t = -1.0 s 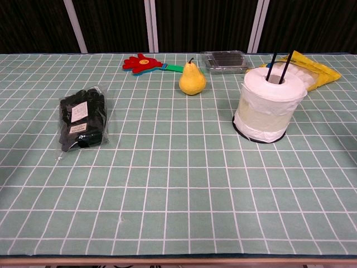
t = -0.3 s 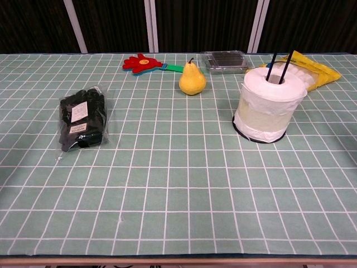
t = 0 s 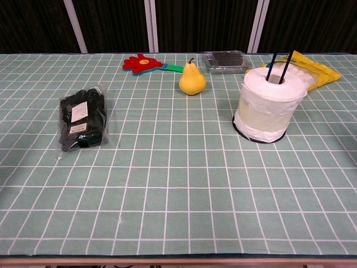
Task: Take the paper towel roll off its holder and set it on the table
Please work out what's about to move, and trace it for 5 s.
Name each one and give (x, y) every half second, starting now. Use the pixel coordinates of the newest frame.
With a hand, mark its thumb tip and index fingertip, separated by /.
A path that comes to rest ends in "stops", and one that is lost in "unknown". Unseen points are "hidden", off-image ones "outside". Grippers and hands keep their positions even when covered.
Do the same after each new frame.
white paper towel roll: (268, 105) (268, 105) (268, 105) (268, 105) (268, 105) (266, 103) (264, 101) (266, 96) (293, 44) hidden hidden
black wire paper towel holder: (266, 101) (266, 101) (266, 101) (266, 101) (266, 101) (266, 100) (263, 99) (262, 99) (267, 98) (273, 92) (273, 92)
black five-fingered robot hand: outside outside (337, 116)/(349, 84) (302, 120)/(322, 86) (278, 119)/(300, 86) (263, 110)/(290, 79) (258, 105)/(286, 76) (258, 98)/(288, 70) (289, 45)/(322, 16) outside outside

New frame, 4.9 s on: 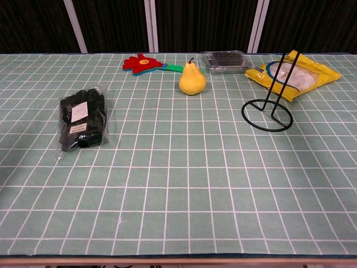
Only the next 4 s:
white paper towel roll: hidden hidden (330, 109) (282, 116) (271, 126) (263, 136) stops
black five-fingered robot hand: outside outside (346, 114)/(356, 80) (280, 124)/(308, 84) (269, 134)/(296, 94) (262, 146)/(279, 98) outside outside outside

